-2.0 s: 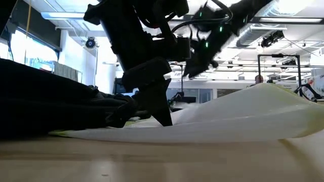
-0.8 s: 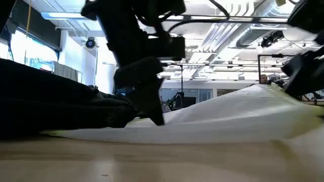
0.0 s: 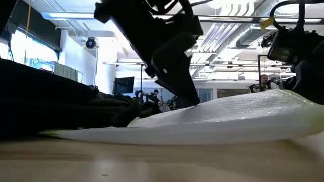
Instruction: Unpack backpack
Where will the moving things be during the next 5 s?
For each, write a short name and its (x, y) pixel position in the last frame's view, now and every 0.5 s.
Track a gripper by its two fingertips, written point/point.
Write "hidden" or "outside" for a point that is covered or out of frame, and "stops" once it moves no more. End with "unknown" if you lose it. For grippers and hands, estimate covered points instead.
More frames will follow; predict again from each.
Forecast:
white mesh pouch with yellow zipper: (208, 122) (223, 121) (218, 124) (202, 122) (187, 119) (174, 118) (174, 119) (173, 121) (171, 121) (167, 121) (167, 121)
white and blue box: hidden hidden hidden hidden hidden (286, 112) (288, 116) (290, 120) (286, 122) (282, 118) (289, 124)
left gripper: (198, 105)/(194, 104) (200, 127)/(197, 125) (195, 127)/(191, 125) (179, 122)/(175, 120) (163, 117)/(160, 114) (158, 112)/(154, 110) (194, 109)/(190, 107) (230, 105)/(226, 103) (261, 102)/(257, 101) (278, 93)/(272, 93) (239, 112)/(233, 110)
right gripper: (283, 103)/(291, 107) (285, 105)/(293, 109) (261, 95)/(268, 97) outside outside outside outside outside outside (306, 105)/(318, 110) (310, 112)/(321, 116)

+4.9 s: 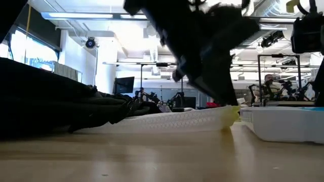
white and blue box: (289, 123) (293, 124) (284, 100) (275, 76) (267, 52) (255, 78) (249, 98) (247, 106) (245, 112) stops
left gripper: (236, 109)/(231, 107) (248, 123)/(242, 120) (243, 99)/(238, 97) (239, 75)/(234, 74) (234, 52)/(230, 51) (218, 73)/(214, 72) (214, 78)/(210, 77) (233, 76)/(224, 77) (256, 72)/(242, 77) (239, 106)/(224, 105) (219, 118)/(209, 116)
right gripper: (312, 112)/(322, 116) (302, 113)/(315, 116) (286, 92)/(313, 99) (269, 71)/(311, 81) (253, 51)/(308, 64) (246, 80)/(278, 79) (240, 99)/(262, 98) (241, 79)/(257, 82) (243, 50)/(254, 58) (243, 47)/(250, 58) (243, 52)/(249, 63)

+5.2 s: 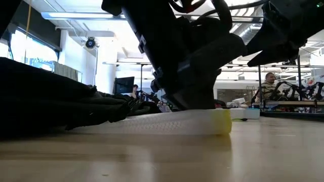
white mesh pouch with yellow zipper: (163, 123) (170, 113) (175, 97) (176, 100) (176, 101) (177, 103) (177, 105) (177, 104) (176, 101) (175, 93) (178, 86)
flat white square packet: hidden hidden hidden hidden hidden hidden hidden hidden (231, 63) (252, 62) hidden
left gripper: (212, 119)/(204, 117) (208, 95)/(202, 93) (197, 63)/(192, 61) (189, 70)/(185, 68) (191, 73)/(187, 72) (196, 80)/(192, 78) (197, 82)/(193, 80) (195, 80)/(191, 78) (191, 73)/(187, 71) (191, 59)/(187, 58) (197, 44)/(192, 43)
right gripper: (242, 54)/(249, 65) (242, 55)/(249, 65) (245, 60)/(251, 69) (233, 74)/(244, 79) (211, 82)/(224, 88) (204, 104)/(221, 107) (206, 111)/(218, 112) (215, 102)/(218, 103) (231, 71)/(234, 69) (243, 74)/(247, 73) (216, 96)/(221, 96)

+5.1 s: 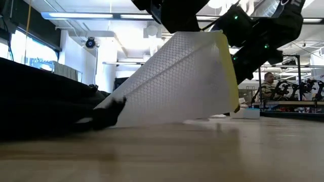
white mesh pouch with yellow zipper: (178, 85) (180, 84) (193, 92) (206, 100) (212, 104) (201, 111) (193, 114) (191, 113) (190, 112) (189, 109) (187, 105)
left gripper: (198, 41)/(193, 40) (201, 41)/(196, 40) (234, 41)/(227, 40) (268, 41)/(258, 40) (298, 58)/(275, 53) (240, 98)/(223, 92) (203, 101)/(195, 98) (203, 98)/(192, 97) (201, 95)/(189, 95) (190, 92)/(185, 92) (186, 82)/(181, 82)
right gripper: (211, 100)/(215, 101) (207, 100)/(213, 102) (217, 103)/(225, 105) (228, 105)/(237, 107) (232, 106)/(242, 108) (237, 107)/(243, 109) (239, 105)/(243, 107) (239, 99)/(243, 101) (239, 90)/(243, 92) (232, 70)/(236, 72) (212, 71)/(220, 73)

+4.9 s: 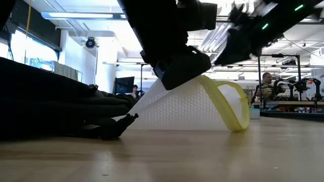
white mesh pouch with yellow zipper: (187, 105) (187, 105) (187, 105) (188, 103) (189, 97) (191, 94) (192, 95) (193, 96) (194, 97) (195, 97) (196, 97)
white printed packet: hidden hidden hidden hidden (274, 112) (251, 111) (235, 109) (234, 107) (232, 105) hidden hidden
left gripper: (186, 83)/(181, 83) (186, 79)/(181, 79) (190, 79)/(185, 79) (191, 76)/(186, 76) (196, 61)/(191, 60) (198, 55)/(193, 54) (199, 56)/(194, 55) (200, 59)/(195, 57) (201, 61)/(196, 60) (202, 63)/(197, 61) (202, 64)/(197, 63)
right gripper: (214, 63)/(220, 65) (210, 98)/(221, 101) (215, 110)/(224, 112) (223, 101)/(228, 103) (247, 104)/(252, 107) (239, 107)/(244, 110) (228, 107)/(233, 111) (228, 106)/(234, 110) (228, 105)/(236, 109) (228, 104)/(237, 109) (228, 104)/(239, 109)

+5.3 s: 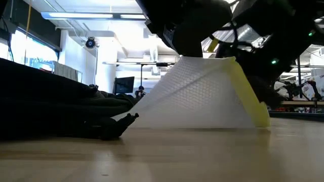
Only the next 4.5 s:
white mesh pouch with yellow zipper: (197, 98) (196, 100) (194, 101) (192, 102) (192, 102) (191, 101) (186, 98) (180, 94) (180, 94) (189, 104)
left gripper: (201, 65)/(196, 63) (194, 70)/(188, 68) (186, 75)/(180, 74) (181, 78)/(176, 77) (181, 78)/(176, 76) (181, 76)/(176, 74) (182, 68)/(177, 67) (184, 58)/(179, 57) (184, 57)/(179, 56) (184, 84)/(179, 83)
right gripper: (228, 104)/(240, 109) (218, 98)/(229, 102) (208, 92)/(218, 96) (204, 99)/(215, 102) (209, 105)/(217, 107) (230, 81)/(234, 83) (245, 58)/(252, 61) (217, 75)/(229, 81) (227, 69)/(237, 72) (210, 54)/(218, 57)

